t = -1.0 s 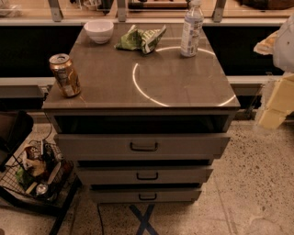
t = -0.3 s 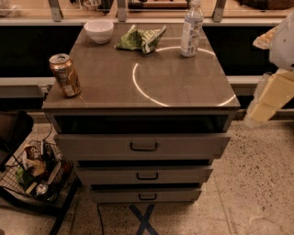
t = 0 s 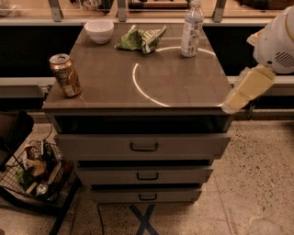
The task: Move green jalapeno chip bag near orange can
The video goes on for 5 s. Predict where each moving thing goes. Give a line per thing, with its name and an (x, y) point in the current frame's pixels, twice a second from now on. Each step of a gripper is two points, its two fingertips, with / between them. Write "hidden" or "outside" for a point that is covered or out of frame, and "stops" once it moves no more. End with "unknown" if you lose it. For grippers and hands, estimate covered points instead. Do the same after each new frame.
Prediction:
green jalapeno chip bag: (141, 39) (141, 39) (141, 39) (141, 39) (141, 39) (141, 39) (141, 39) (140, 40) (140, 40) (137, 41) (131, 42)
robot gripper with yellow fingers: (228, 111)/(225, 106) (197, 74)/(195, 69) (177, 57)/(175, 53) (163, 51)/(161, 46) (149, 44)/(147, 39) (135, 39)/(134, 33) (124, 41)/(124, 34) (122, 45)/(123, 37) (121, 49)/(124, 38) (123, 47)/(125, 39) (127, 41)/(128, 37)

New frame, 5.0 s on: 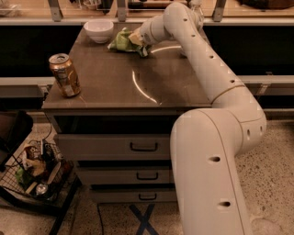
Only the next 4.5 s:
green jalapeno chip bag: (131, 42) (131, 43) (131, 44) (134, 34) (136, 25) (138, 13) (137, 5) (134, 33) (135, 68) (127, 82)
robot gripper with yellow fingers: (127, 41)/(128, 37) (127, 41)/(127, 38) (126, 41)/(127, 39) (129, 31)/(129, 28) (131, 21)/(132, 18) (134, 10)/(134, 7) outside (129, 34)/(130, 31) (131, 61)/(131, 58) (122, 76)/(122, 72)

